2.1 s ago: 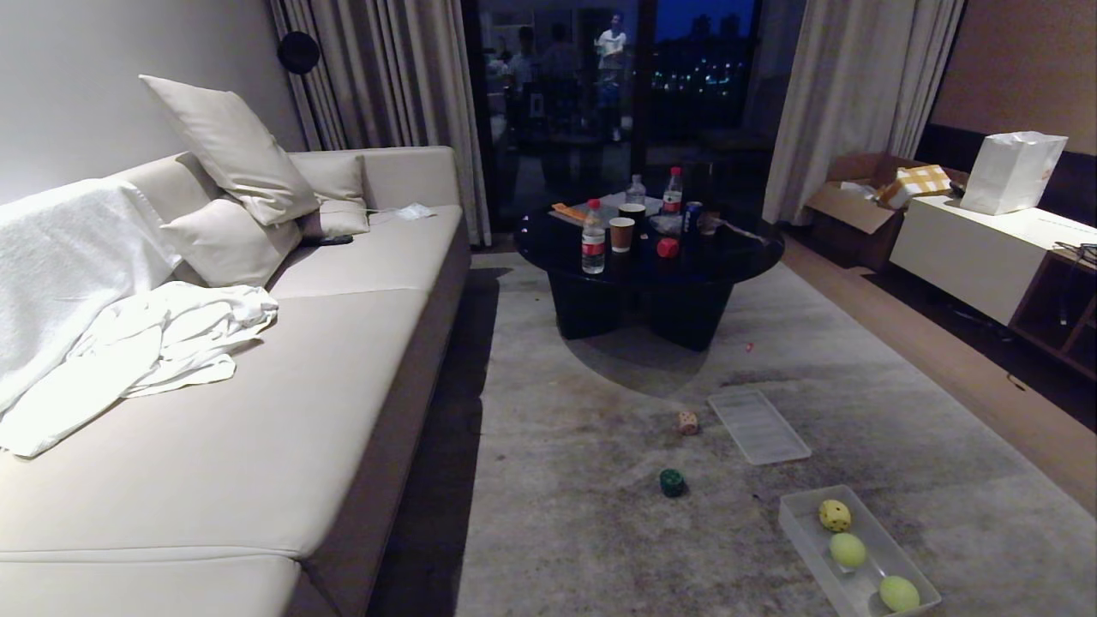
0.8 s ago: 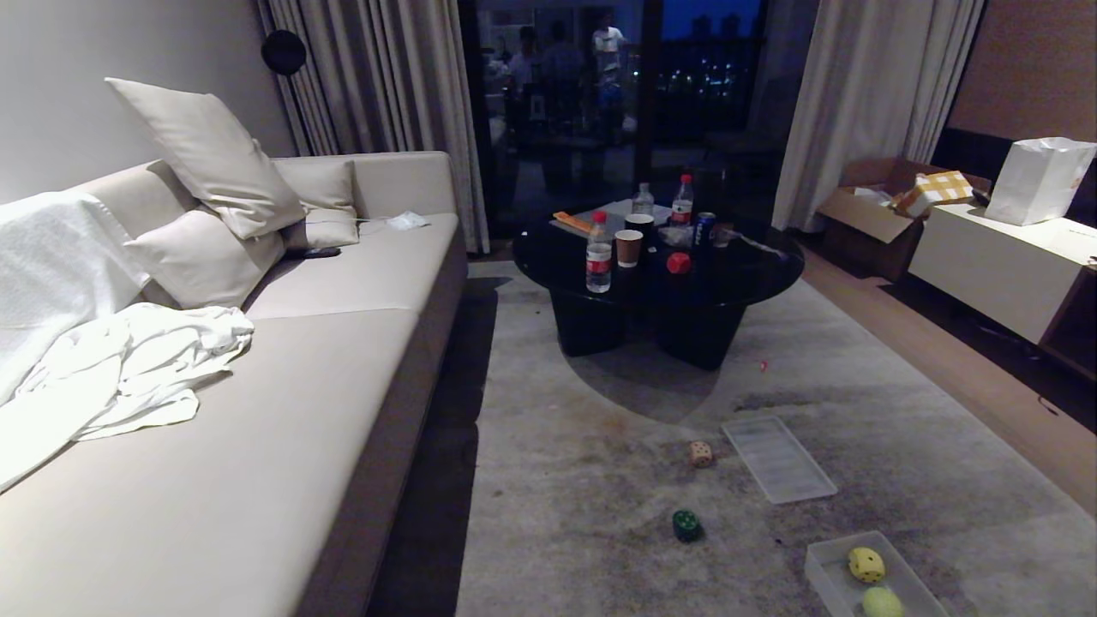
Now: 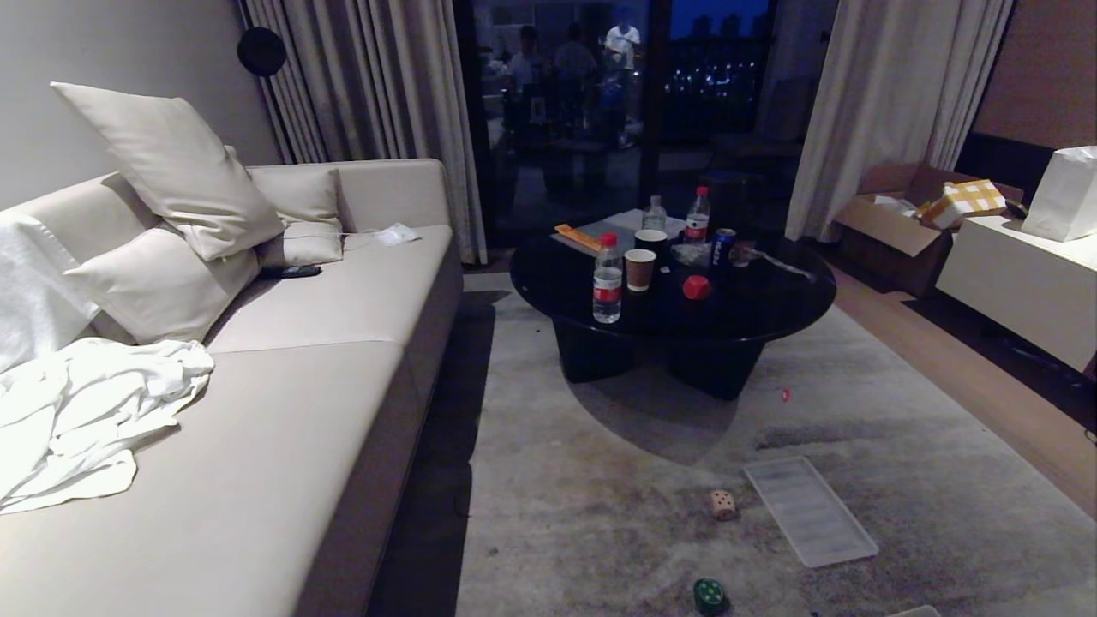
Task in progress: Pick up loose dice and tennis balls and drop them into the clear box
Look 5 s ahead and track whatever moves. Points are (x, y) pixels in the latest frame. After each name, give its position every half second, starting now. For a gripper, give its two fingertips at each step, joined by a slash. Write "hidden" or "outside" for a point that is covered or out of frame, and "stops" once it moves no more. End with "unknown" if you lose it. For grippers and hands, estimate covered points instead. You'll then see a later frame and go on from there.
green die: (710, 596) (715, 612) (715, 612) (715, 604) (715, 585) (716, 561) (716, 536) (718, 518) (718, 506) (708, 508) (698, 506)

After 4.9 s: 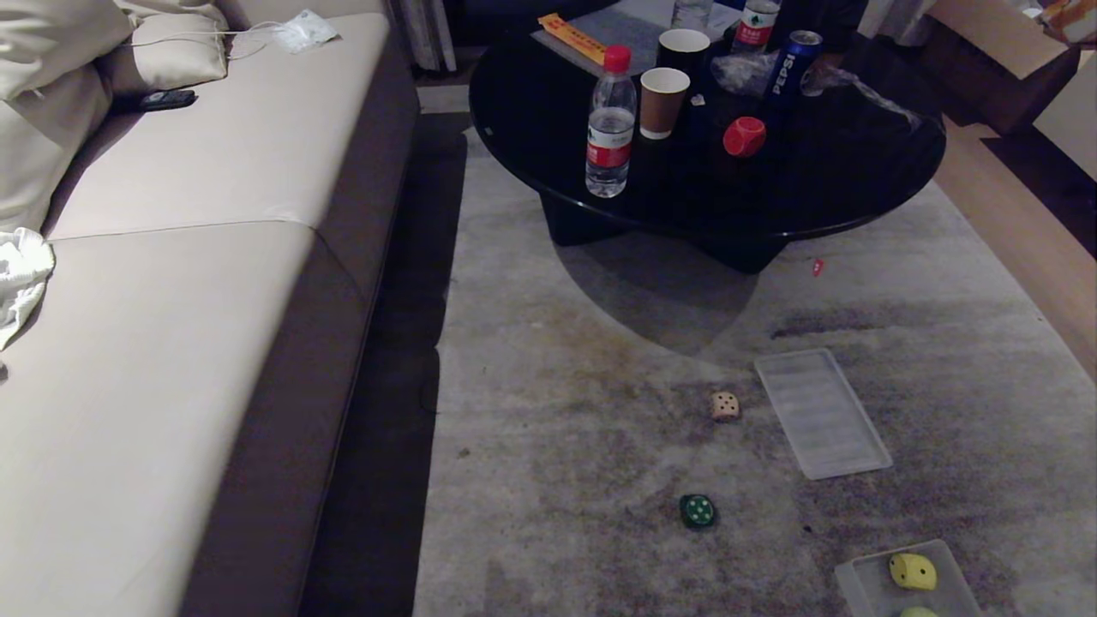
green die: (698, 511) (700, 493) (703, 475) (705, 457) (699, 422) (697, 406) (699, 392) (705, 380) (710, 368) stops
robot's right gripper: outside outside outside outside outside outside outside outside outside outside (863, 455)/(864, 455)

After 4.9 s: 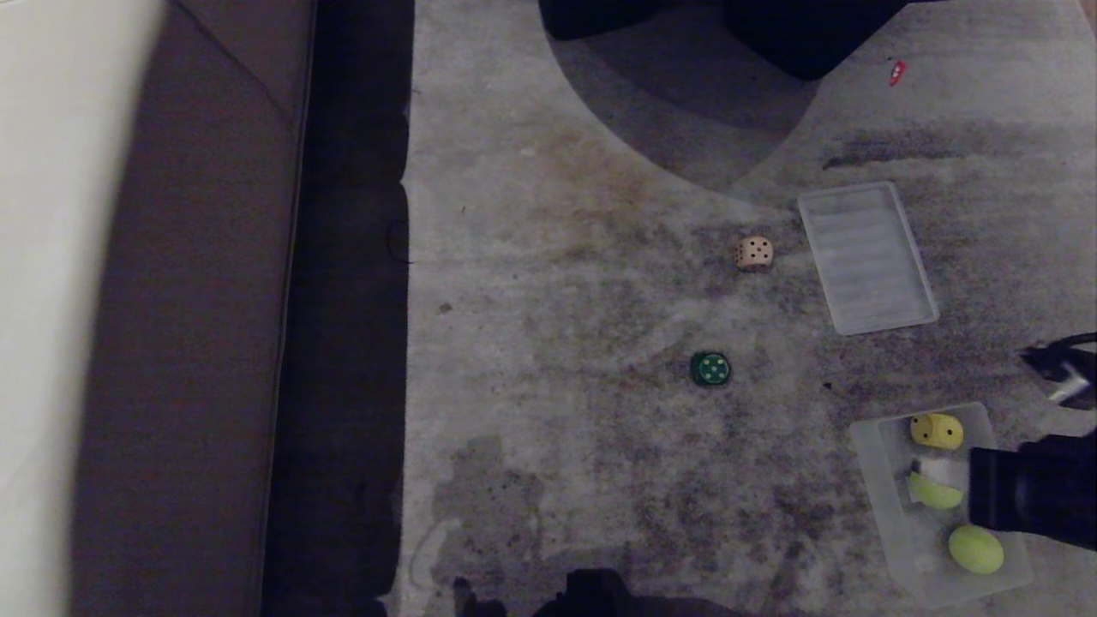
green die: (710, 368) (710, 368) (710, 368) (710, 368) (710, 368) (710, 368) (715, 369) (756, 377) (797, 384) hidden hidden
robot's right gripper: (916, 461)/(918, 461) (772, 449)/(773, 449) (736, 430)/(774, 428) (723, 409)/(776, 406) (696, 398)/(752, 395) (680, 379)/(735, 375) (688, 376)/(724, 373) (707, 369)/(737, 366) (781, 394)/(818, 390) (950, 499)/(1003, 493) outside

